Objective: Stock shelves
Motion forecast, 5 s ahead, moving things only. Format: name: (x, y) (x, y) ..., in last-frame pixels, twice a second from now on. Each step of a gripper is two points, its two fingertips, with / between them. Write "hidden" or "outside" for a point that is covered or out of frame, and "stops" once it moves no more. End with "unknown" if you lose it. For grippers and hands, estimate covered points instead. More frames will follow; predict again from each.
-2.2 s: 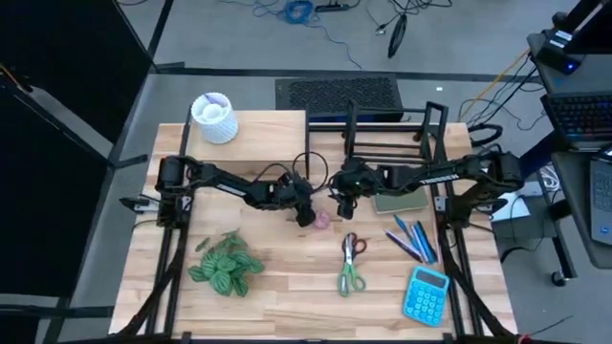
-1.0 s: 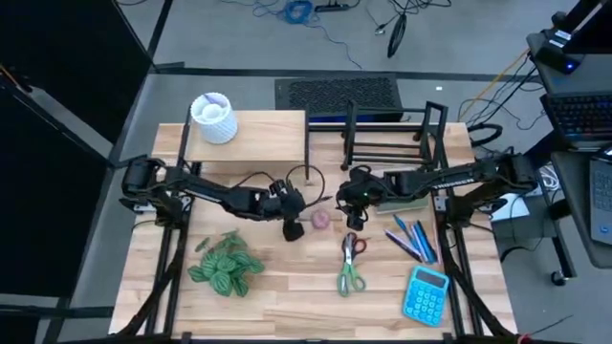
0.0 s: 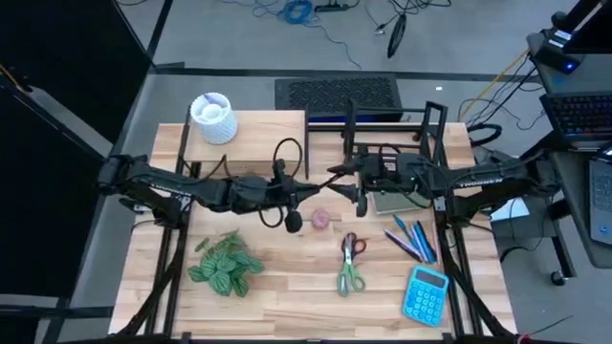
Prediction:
black pen: (325, 183) (327, 184) (329, 184) (330, 184) (328, 180) (274, 124) (225, 82) (215, 81) (217, 91) (213, 101) (212, 103)
left gripper: (320, 191)/(319, 186) (326, 191)/(325, 183) (333, 190)/(330, 180) (337, 189)/(334, 177) (335, 183)/(334, 177) (280, 123)/(277, 119) (229, 81)/(224, 80) (219, 79)/(214, 79) (221, 82)/(215, 81) (225, 77)/(212, 75) (251, 97)/(238, 88)
right gripper: (327, 170)/(326, 185) (329, 173)/(328, 184) (330, 176)/(330, 183) (332, 177)/(332, 182) (334, 173)/(333, 181) (352, 171)/(351, 185) (340, 181)/(338, 196) (327, 186)/(326, 199) (325, 192)/(324, 205) (325, 192)/(324, 205) (359, 210)/(357, 224)

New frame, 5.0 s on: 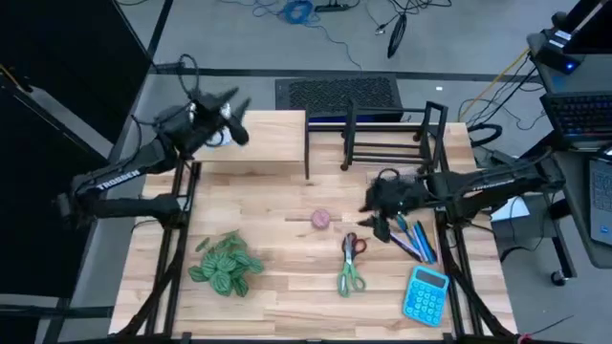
black pen: (404, 247) (404, 247) (404, 247) (404, 247) (403, 247) (400, 247) (394, 246) (391, 249) stops
left gripper: (251, 97)/(238, 88) (291, 158)/(286, 144) (309, 182)/(303, 168) stops
right gripper: (359, 210)/(357, 224) (388, 230)/(389, 245) (398, 238)/(394, 249) (400, 241)/(396, 248) (398, 242)/(395, 247) (395, 241)/(392, 246) (387, 241)/(385, 246) (384, 245)/(383, 249) (379, 242)/(378, 249) (381, 242)/(379, 248) (383, 243)/(382, 251)

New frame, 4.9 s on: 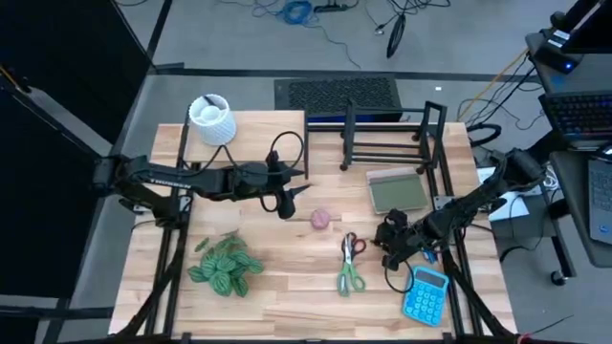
black pen: (392, 249) (392, 253) (385, 281) (385, 282) (386, 282) (386, 283) (385, 283) (383, 284) stops
left gripper: (312, 184)/(305, 171) (312, 184)/(305, 171) (314, 185)/(307, 172) (314, 196)/(311, 181) (314, 198)/(311, 183) stops
right gripper: (384, 244)/(382, 250) (378, 243)/(382, 251) (374, 243)/(390, 254) (376, 269)/(391, 272) (376, 273)/(389, 279) (377, 276)/(387, 286) (377, 279)/(384, 290) (376, 280)/(381, 290) (376, 282)/(378, 289) stops

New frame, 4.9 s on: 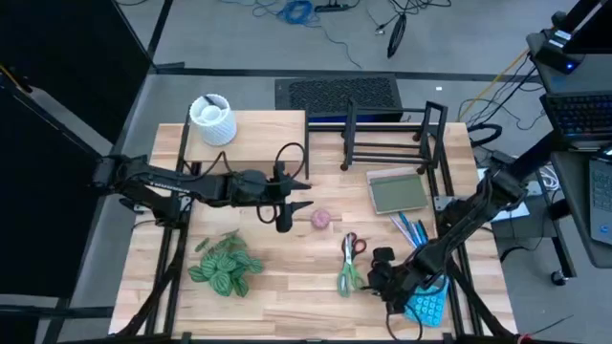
black pen: (380, 286) (380, 280) (380, 275) (372, 260) (352, 233) (333, 213) (332, 208) (330, 207) (332, 204) (333, 201) (323, 182)
left gripper: (314, 203)/(312, 187) (314, 203)/(312, 187) (314, 203)/(312, 187) (315, 202)/(313, 187) (319, 204)/(318, 188) (328, 212)/(329, 197) (333, 214)/(335, 199) (339, 213)/(341, 202) (340, 209)/(342, 202) (340, 203)/(341, 198) (328, 184)/(328, 178)
right gripper: (374, 284)/(375, 290) (372, 278)/(372, 284) (369, 273)/(370, 278) (361, 258)/(361, 263) (342, 230)/(342, 235) (327, 210)/(328, 214) (324, 205)/(326, 210) (323, 204)/(324, 209) (325, 199)/(326, 209) (341, 191)/(341, 207) (356, 189)/(356, 206)

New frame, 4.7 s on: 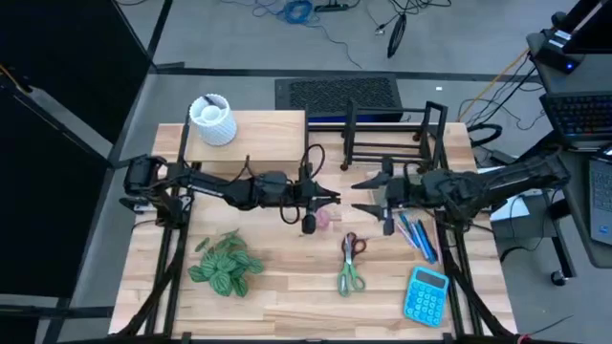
black pen: (334, 199) (315, 171) (284, 132) (257, 98) (238, 90) (226, 89) (224, 91) (221, 93) (221, 94) (225, 94) (229, 93)
left gripper: (339, 201)/(340, 195) (320, 174)/(320, 167) (291, 134)/(288, 126) (264, 100)/(259, 93) (243, 90)/(239, 84) (231, 89)/(226, 84) (229, 91)/(224, 87) (226, 93)/(221, 89) (226, 95)/(220, 91) (228, 95)/(223, 91) (231, 95)/(226, 92)
right gripper: (351, 186)/(351, 205) (359, 191)/(359, 207) (356, 198)/(355, 212) (345, 201)/(343, 215) (341, 204)/(338, 218) (339, 206)/(337, 220) (339, 206)/(337, 221) stops

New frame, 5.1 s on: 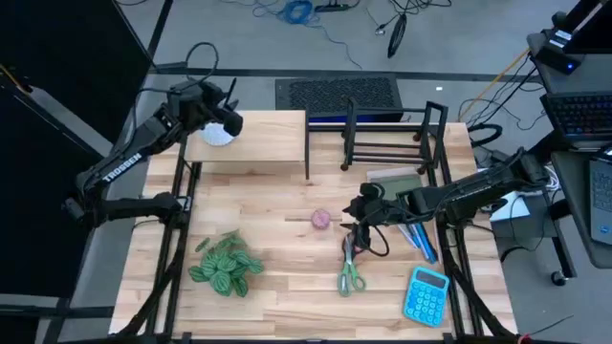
black pen: (229, 93) (227, 98) (227, 101) stops
left gripper: (231, 96)/(227, 92) (232, 96)/(227, 93) (233, 97)/(227, 93) (233, 92)/(222, 87) (234, 97)/(221, 85) (258, 134)/(253, 116) (295, 194)/(297, 177) (309, 220)/(313, 203) (315, 226)/(317, 209) (320, 232)/(322, 215) (320, 232)/(322, 215)
right gripper: (342, 210)/(339, 225) (342, 210)/(339, 225) (342, 210)/(339, 225) (342, 210)/(339, 225) (344, 210)/(342, 224) (355, 211)/(353, 225) (364, 219)/(364, 234) (372, 222)/(373, 237) (381, 223)/(385, 239) (390, 225)/(397, 241) (392, 222)/(398, 237)

